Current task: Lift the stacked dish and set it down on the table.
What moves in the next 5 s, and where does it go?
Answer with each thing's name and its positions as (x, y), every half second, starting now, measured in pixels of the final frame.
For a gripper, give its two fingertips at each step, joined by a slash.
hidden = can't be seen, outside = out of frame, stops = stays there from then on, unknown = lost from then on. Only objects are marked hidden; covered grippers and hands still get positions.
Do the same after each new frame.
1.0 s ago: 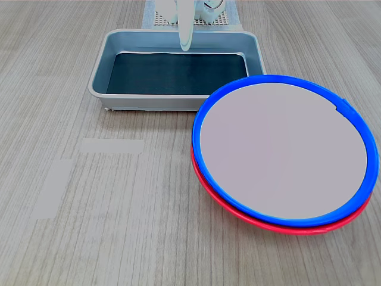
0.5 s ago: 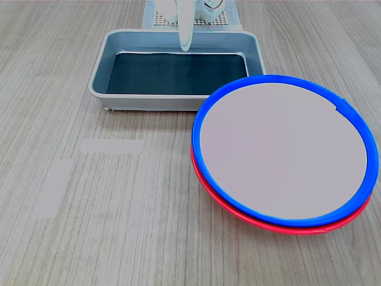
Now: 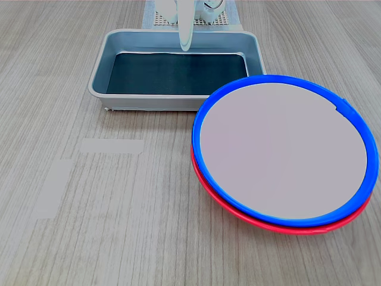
white bowl with blue rim: (285, 151) (285, 151) (285, 151) (285, 151) (287, 152) (298, 150) (297, 139) (189, 120) (101, 114) (96, 151) (103, 161)
white bowl with red rim: (282, 164) (282, 164) (282, 164) (282, 164) (283, 165) (288, 166) (297, 169) (293, 171) (291, 172) stops
white robot gripper: (186, 51)/(185, 46) (186, 51)/(185, 46) (215, 57)/(227, 54) (244, 63)/(268, 63) (257, 82)/(284, 85) (265, 94)/(286, 98) (253, 86)/(261, 89) (178, 67)/(179, 69) (115, 60)/(110, 62) (108, 100)/(103, 101) (113, 114)/(109, 116)

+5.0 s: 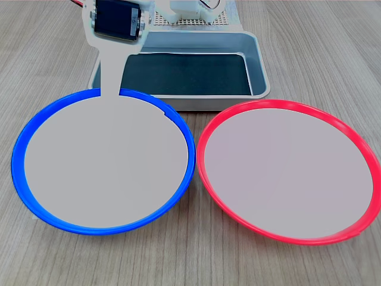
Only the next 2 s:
white robot gripper: (113, 114)/(109, 116) (123, 78)/(120, 79) (150, 37)/(147, 34) (193, 48)/(192, 42) (191, 50)/(191, 45)

